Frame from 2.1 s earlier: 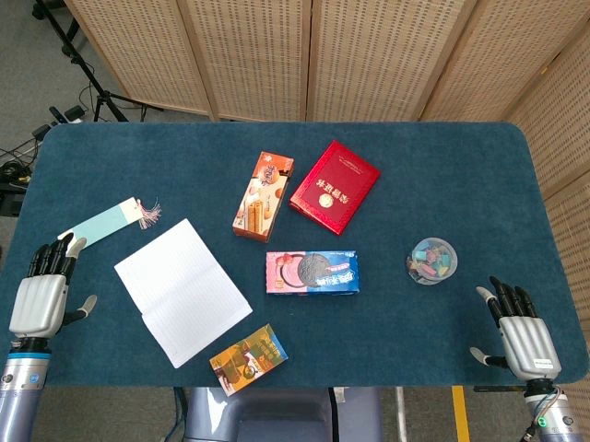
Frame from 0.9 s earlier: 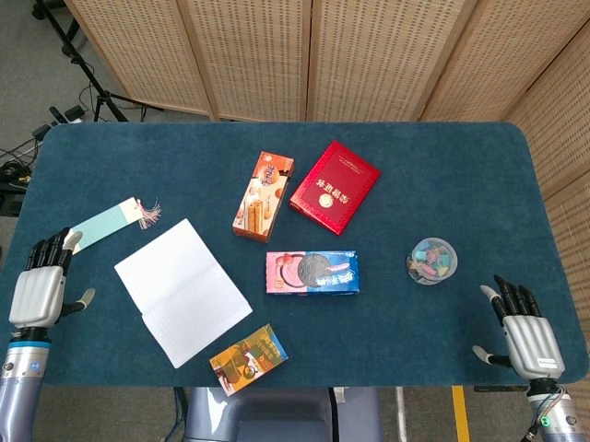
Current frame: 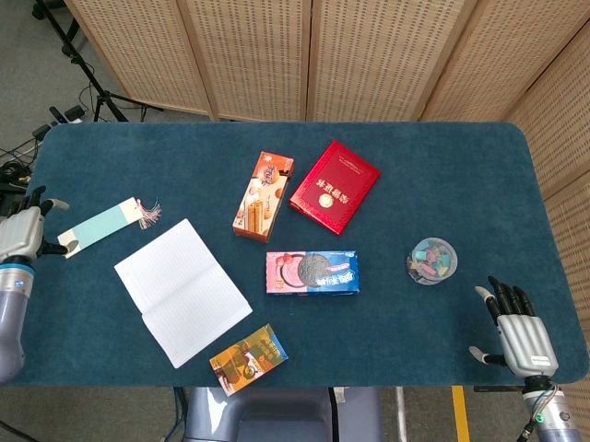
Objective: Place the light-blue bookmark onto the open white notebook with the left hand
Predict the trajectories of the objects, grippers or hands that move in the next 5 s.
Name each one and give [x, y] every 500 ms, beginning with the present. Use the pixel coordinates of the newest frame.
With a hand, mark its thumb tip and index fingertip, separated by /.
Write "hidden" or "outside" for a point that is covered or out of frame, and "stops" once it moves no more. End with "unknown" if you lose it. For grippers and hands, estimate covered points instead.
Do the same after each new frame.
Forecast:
left robot hand: [77, 242]/[67, 206] [72, 232]/[60, 200] [75, 234]/[64, 203] [79, 237]/[68, 207] [83, 241]/[72, 212] [85, 243]/[75, 215] [88, 243]/[77, 215] [90, 243]/[79, 215] stops

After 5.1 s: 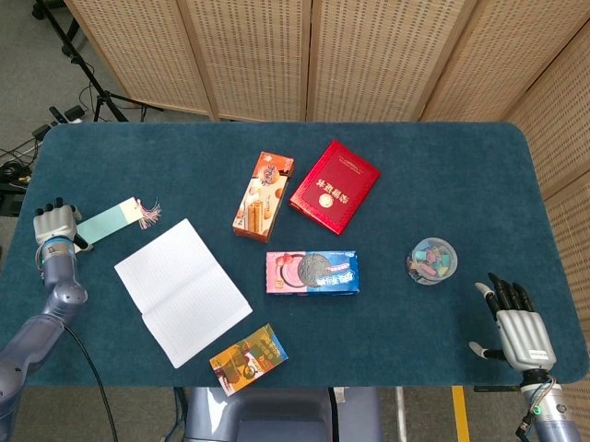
light-blue tasseled bookmark: [104, 226] [104, 225] [104, 224] [105, 220] [108, 209] [116, 215] [121, 234] [133, 236] [148, 246] [158, 253] [164, 258]
left robot hand: [91, 248]/[80, 220] [91, 249]/[81, 223] [90, 248]/[82, 223] [87, 244]/[81, 219] [90, 232]/[83, 206] [100, 240]/[93, 215] [107, 258]/[99, 232] [117, 261]/[110, 234] [128, 270]/[124, 243] [137, 278]/[134, 250] [144, 282]/[139, 254]

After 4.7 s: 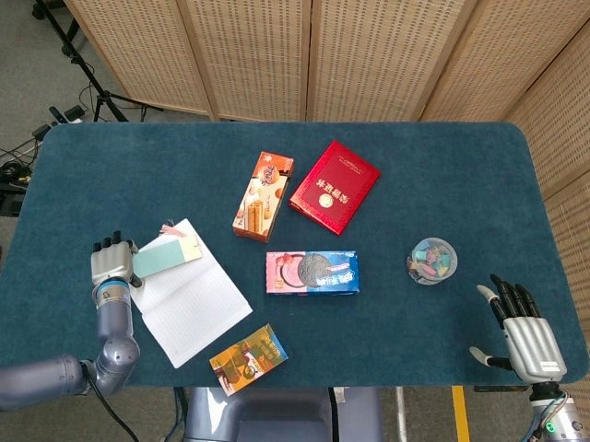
light-blue tasseled bookmark: [160, 256] [166, 259] [173, 262] stops
left robot hand: [141, 281]/[136, 253] [146, 283]/[141, 255] [155, 286]/[149, 259] [159, 291]/[150, 260] [151, 284]/[146, 246] [131, 249]/[141, 212] [132, 285]/[154, 254] [124, 295]/[144, 268] [118, 294]/[136, 269] [122, 296]/[138, 271] [124, 299]/[140, 274]

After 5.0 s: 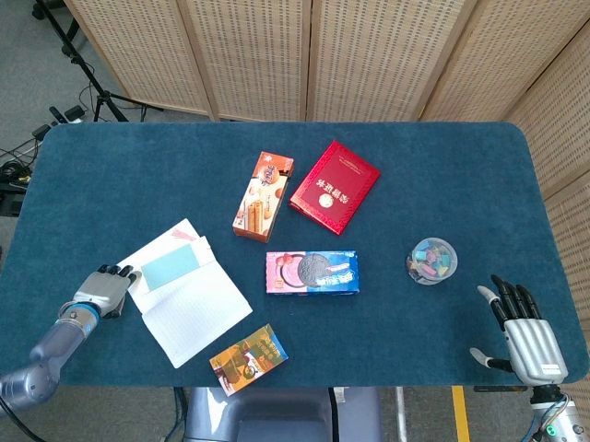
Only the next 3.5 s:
left robot hand: [124, 299]/[140, 274] [124, 302]/[141, 277] [127, 305]/[143, 280] [131, 310]/[148, 285] [128, 313]/[146, 289] [125, 314]/[144, 289] [128, 292]/[148, 260] [109, 285]/[121, 242]

